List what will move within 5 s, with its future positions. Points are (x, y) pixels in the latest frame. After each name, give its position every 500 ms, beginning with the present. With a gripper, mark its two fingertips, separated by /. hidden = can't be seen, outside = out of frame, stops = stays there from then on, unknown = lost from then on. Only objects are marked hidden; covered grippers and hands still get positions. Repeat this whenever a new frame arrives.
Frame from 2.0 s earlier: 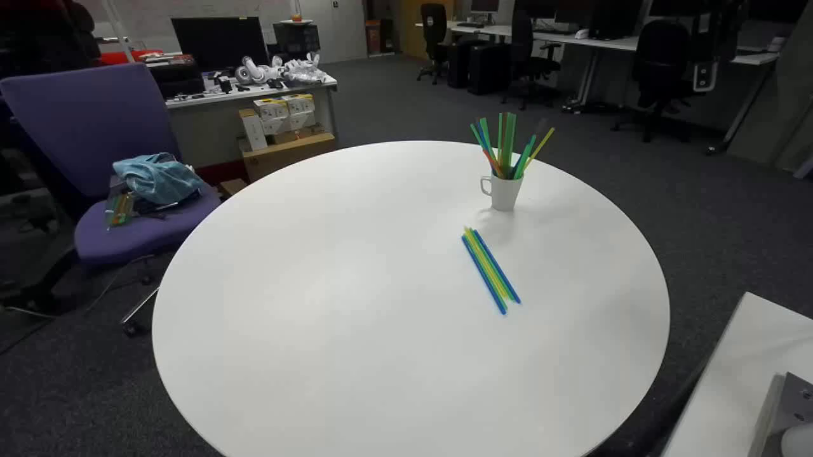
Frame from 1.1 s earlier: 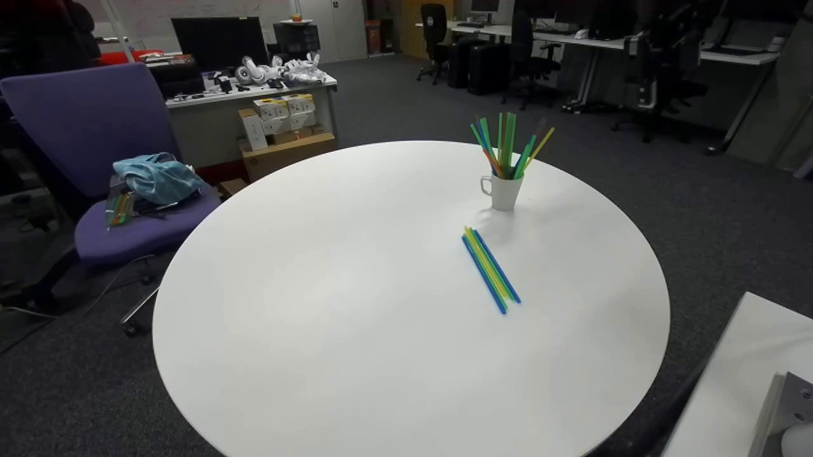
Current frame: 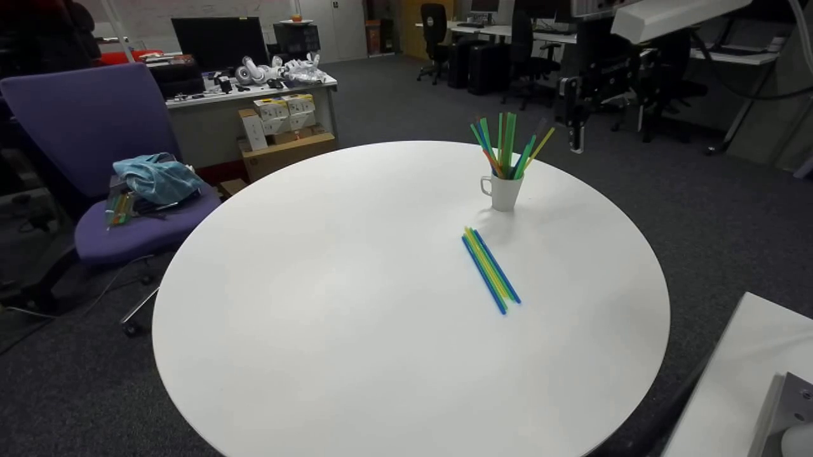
gripper: (629, 131)/(579, 150) (629, 134)/(578, 153) (605, 186)/(561, 207) (568, 205)/(524, 221) (568, 206)/(524, 222) (551, 205)/(505, 215) (511, 231)/(468, 233) (483, 249)/(444, 249) (483, 257)/(445, 257) (488, 259)/(450, 257) (489, 262)/(450, 261)

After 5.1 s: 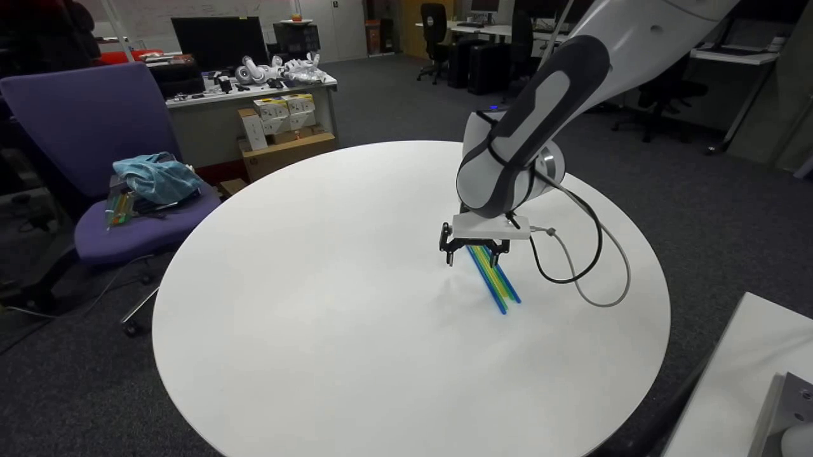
blue straw: (483, 274) (483, 274) (466, 278) stops
green straw: (485, 269) (485, 269) (470, 272) stops
blue straw: (497, 267) (497, 267) (497, 267) (498, 267) (506, 264) (525, 259) (536, 256) stops
gripper: (489, 265)/(452, 264) (491, 269)/(454, 268) (487, 267)/(459, 266) (491, 266)/(457, 265) (493, 264)/(457, 263) (497, 261)/(467, 260) (499, 260)/(466, 258) (505, 254)/(469, 251) (521, 240)/(486, 232) (520, 253)/(486, 243) (513, 261)/(492, 256)

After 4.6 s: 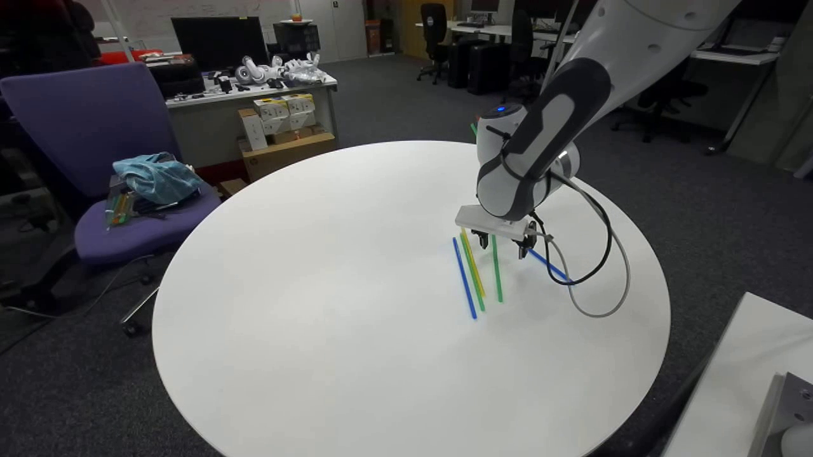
blue straw: (464, 278) (464, 278) (446, 276) (420, 273) (408, 272) (404, 272) stops
green straw: (473, 272) (473, 272) (459, 270) (441, 268) (433, 268) stops
green straw: (497, 264) (501, 265) (502, 262) (499, 251) (497, 222) (499, 183) (503, 150) (513, 127) (523, 92) (524, 70) (521, 73)
blue straw: (536, 255) (536, 255) (542, 255) (554, 257) (561, 259) stops
gripper: (520, 255)/(486, 246) (510, 261)/(495, 257) (504, 259)/(501, 258) (501, 252)/(500, 251) (498, 223)/(497, 223) (499, 167)/(499, 167) (500, 130)/(500, 130) (522, 81)/(521, 81) (532, 54)/(532, 54) (519, 74)/(519, 74) (515, 82)/(514, 82)

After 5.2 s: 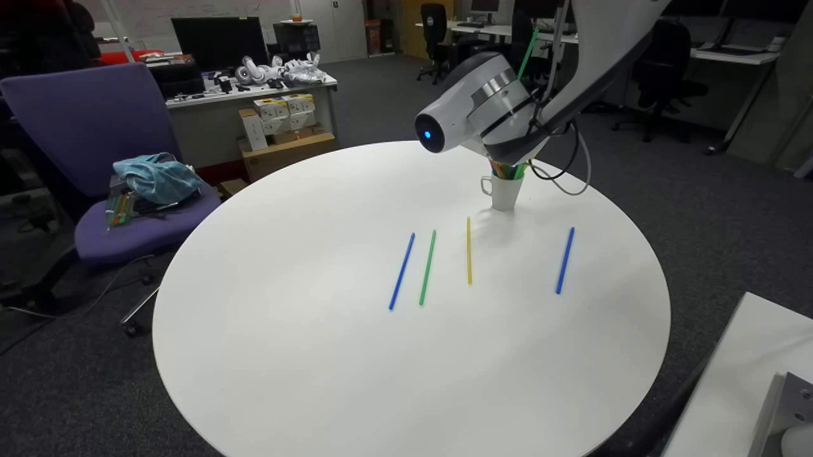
green straw: (520, 76) (518, 83) (519, 89) hidden (499, 152) (477, 210) (470, 234) (490, 252) (521, 269) (537, 278) (537, 278)
gripper: (514, 86)/(514, 86) (513, 92)/(512, 92) (516, 97)/(516, 97) (524, 99)/(507, 97) (516, 109)/(482, 106) (507, 99)/(471, 99) (493, 117)/(455, 118) (492, 160)/(452, 163) (510, 190)/(468, 196) (546, 217)/(503, 226) (577, 233)/(533, 235)

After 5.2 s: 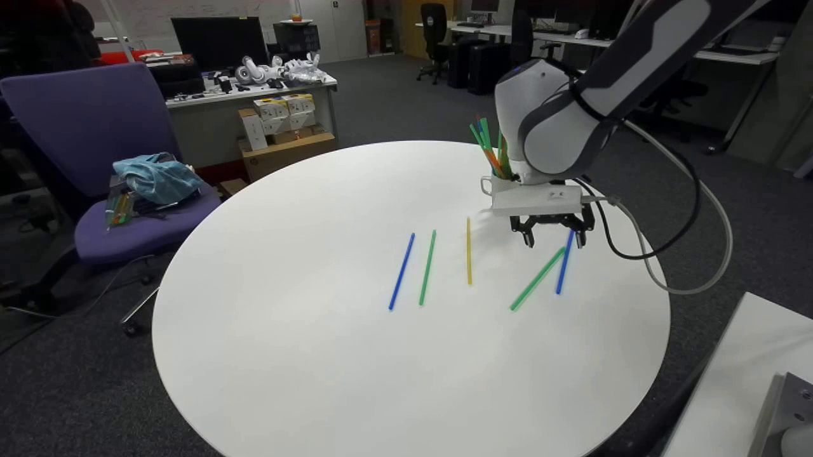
gripper: (578, 245)/(533, 245) (580, 248)/(535, 248) (573, 262)/(528, 258) (576, 288)/(531, 276) (573, 295)/(534, 275) (566, 292)/(549, 284) (566, 291)/(552, 284) (576, 300)/(540, 283) (568, 307)/(528, 288) (561, 304)/(521, 287) (546, 294)/(524, 285)

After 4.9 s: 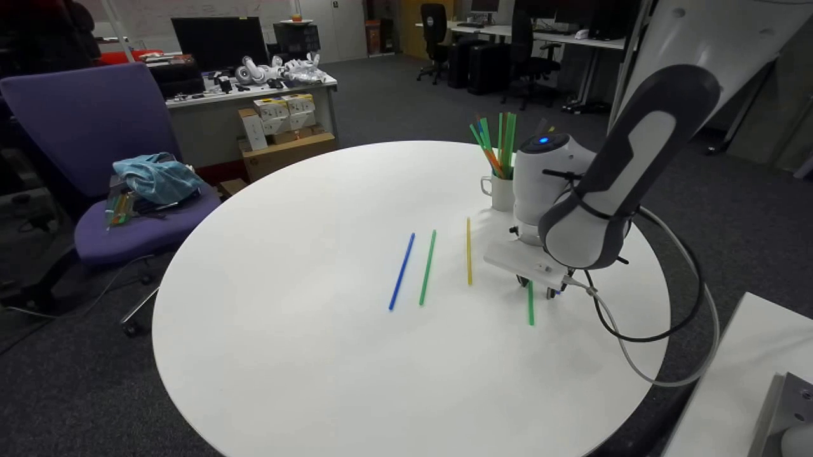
green straw: (530, 284) (536, 243) (542, 201) (541, 141) (534, 118) (527, 95) (517, 86) (513, 109) (511, 115) (511, 127) (512, 140)
blue straw: hidden hidden (607, 274) (621, 279) (630, 282) (638, 284) stops
gripper: (548, 295)/(523, 285) (533, 280)/(530, 279) (536, 215)/(536, 215) (545, 136)/(544, 136) (551, 104)/(551, 104) (564, 75)/(564, 75) (559, 59)/(559, 59) (540, 105)/(540, 105) (532, 96)/(532, 96) (531, 105)/(531, 104) (531, 118)/(531, 118)

